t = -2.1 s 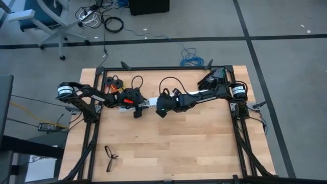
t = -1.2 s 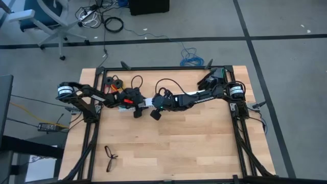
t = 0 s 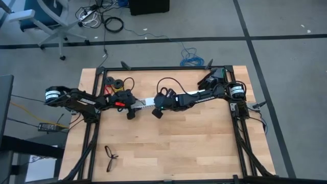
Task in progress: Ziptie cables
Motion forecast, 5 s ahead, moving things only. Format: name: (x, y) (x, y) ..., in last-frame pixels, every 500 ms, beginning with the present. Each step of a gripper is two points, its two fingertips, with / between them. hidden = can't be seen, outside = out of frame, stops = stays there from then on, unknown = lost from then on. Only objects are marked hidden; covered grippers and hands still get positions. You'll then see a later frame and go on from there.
white duct cover: (175, 98) (167, 99) (167, 99) (168, 99) (168, 99) (168, 99) (170, 97) (177, 96) (180, 96) stops
slotted cable duct with wires: (150, 104) (150, 104) (150, 104) (151, 104) (153, 104) (155, 104) (157, 102) (165, 101) (168, 101) stops
robot's left gripper: (140, 100)/(142, 109) (140, 101)/(141, 108) (141, 101)/(142, 108) (140, 100)/(142, 109) (135, 101)/(137, 110) (134, 103)/(136, 111) (136, 102)/(137, 109) (143, 100)/(145, 107) (148, 100)/(150, 106) stops
robot's right gripper: (157, 102)/(157, 102) (156, 103)/(156, 103) (151, 102)/(151, 102) (152, 103)/(152, 103) (154, 104)/(154, 104) (156, 102)/(156, 102) (165, 98)/(165, 98) (172, 95)/(172, 95) (174, 100)/(174, 100) (165, 98)/(165, 98) (165, 105)/(165, 105)

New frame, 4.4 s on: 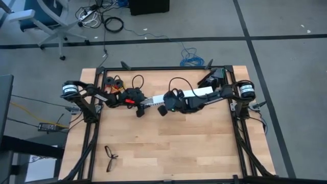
white duct cover: (183, 95) (183, 95) (183, 95) (180, 96) (175, 97) (174, 98) stops
robot's left gripper: (149, 100)/(150, 106) (149, 100)/(150, 106) (149, 100)/(150, 106) (149, 100)/(150, 106) (149, 100)/(150, 107) (149, 99)/(151, 108) (141, 100)/(143, 109) (138, 101)/(140, 110) stops
robot's right gripper: (163, 99)/(163, 99) (174, 101)/(174, 101) (162, 101)/(162, 101) (161, 102)/(161, 102) (159, 102)/(159, 102) (159, 103)/(159, 103) (160, 103)/(160, 103) (160, 103)/(160, 103) (162, 102)/(162, 102) (170, 98)/(170, 98) (160, 101)/(160, 101)

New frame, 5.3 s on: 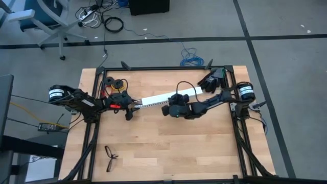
white duct cover: (172, 96) (168, 97) (166, 97) (166, 96) (166, 96) (165, 99) (164, 102) stops
robot's left gripper: (138, 102)/(140, 108) (138, 102)/(140, 109) (138, 102)/(140, 108) (138, 102)/(140, 109) (138, 102)/(140, 109) (139, 105)/(140, 111) (139, 105)/(140, 111) (139, 104)/(140, 111) (140, 104)/(141, 112) (138, 100)/(139, 109) (125, 91)/(127, 101)
robot's right gripper: (168, 98)/(168, 98) (158, 102)/(158, 102) (160, 104)/(160, 104) (161, 101)/(161, 101) (157, 104)/(157, 104) (165, 100)/(165, 100) (157, 101)/(157, 101) (158, 102)/(158, 102) (160, 107)/(160, 107) (165, 104)/(165, 104) (174, 98)/(174, 98)

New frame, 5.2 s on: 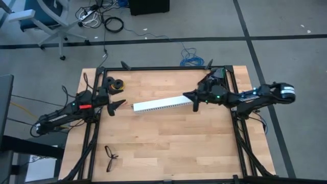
robot's left gripper: (123, 91)/(125, 101) (125, 90)/(128, 99) (124, 89)/(128, 97) (124, 89)/(128, 98) (124, 89)/(128, 98) (124, 88)/(128, 97) (126, 90)/(130, 99) (125, 87)/(130, 96) stops
robot's right gripper: (182, 94)/(182, 94) (195, 94)/(195, 94) (198, 93)/(198, 93) (204, 94)/(204, 94) stops

